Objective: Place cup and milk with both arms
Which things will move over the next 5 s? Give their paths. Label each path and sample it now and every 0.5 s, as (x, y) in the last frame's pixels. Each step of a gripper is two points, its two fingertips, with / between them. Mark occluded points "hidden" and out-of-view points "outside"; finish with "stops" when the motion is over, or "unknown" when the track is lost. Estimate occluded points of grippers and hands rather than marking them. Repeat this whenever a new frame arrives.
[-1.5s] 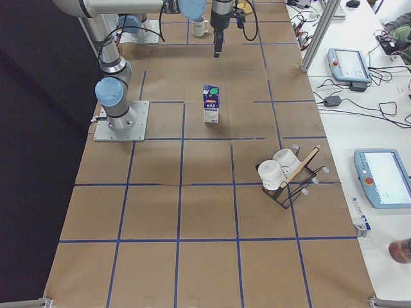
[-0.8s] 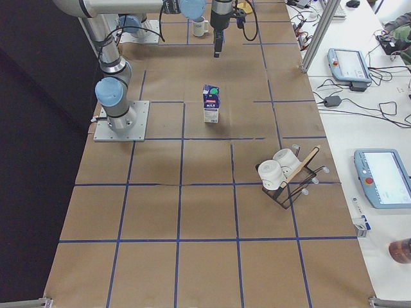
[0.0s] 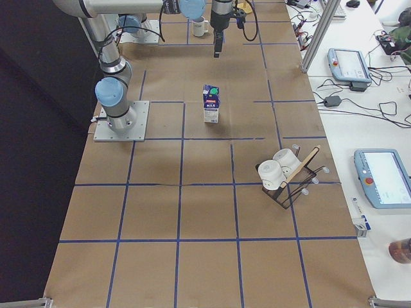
robot's left gripper: outside outside outside outside outside/(200, 4) (199, 7)/(199, 14) (201, 10)/(200, 17) (201, 10)/(201, 17) (200, 13)/(200, 19) (197, 16)/(197, 21) (199, 17)/(199, 17)

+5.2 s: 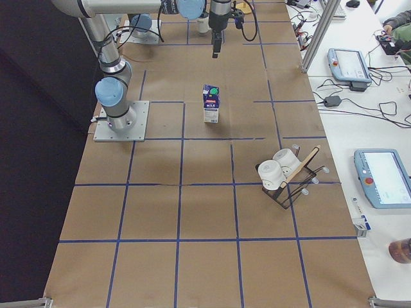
white mug: (204, 24) (225, 34) (245, 44) (251, 50) (249, 53) (247, 55) stops
robot's left gripper: (208, 14)/(208, 14) (233, 21)/(233, 21) (247, 38)/(247, 38) (247, 44)/(247, 44) (245, 46)/(245, 47) (243, 48)/(243, 48) (242, 49)/(242, 50) (239, 44)/(243, 52) (239, 36)/(243, 45) (234, 24)/(238, 33) (223, 10)/(225, 19)
robot's right gripper: (214, 45)/(214, 57) (214, 45)/(214, 57) (214, 45)/(214, 57) (214, 45)/(214, 57) (214, 45)/(214, 57) (214, 45)/(215, 57) (214, 45)/(215, 57) (214, 45)/(214, 57) (214, 46)/(214, 59) (214, 47)/(215, 60) (214, 56)/(216, 70)

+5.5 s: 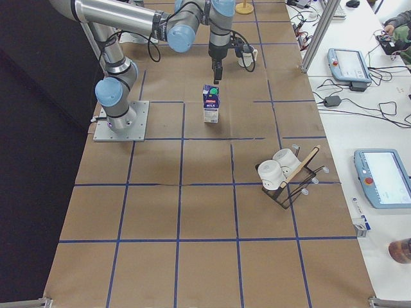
blue and white milk carton: (211, 104) (211, 104) (211, 104) (213, 103) (219, 100) (224, 96) (231, 88) (239, 75) (245, 65) (246, 62) (246, 59)
robot's left gripper: outside/(207, 4) outside stops
robot's right gripper: (214, 69)/(216, 83) (215, 80)/(216, 94) (210, 87)/(211, 100) (213, 90)/(214, 101) (218, 93)/(219, 101) (223, 87)/(224, 95) (230, 74)/(231, 82) (240, 60)/(242, 68) (248, 52)/(249, 58) (251, 48)/(251, 54) (250, 48)/(249, 54)

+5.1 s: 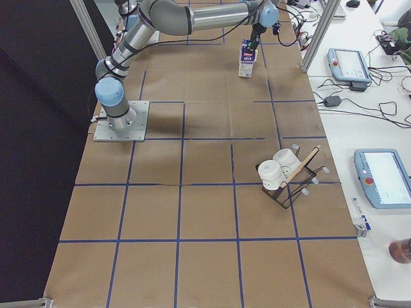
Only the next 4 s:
robot's right gripper: (250, 47)/(249, 54) (252, 43)/(252, 53) (247, 35)/(249, 46) (229, 37)/(231, 49) (206, 42)/(206, 55) (203, 44)/(203, 57) stops

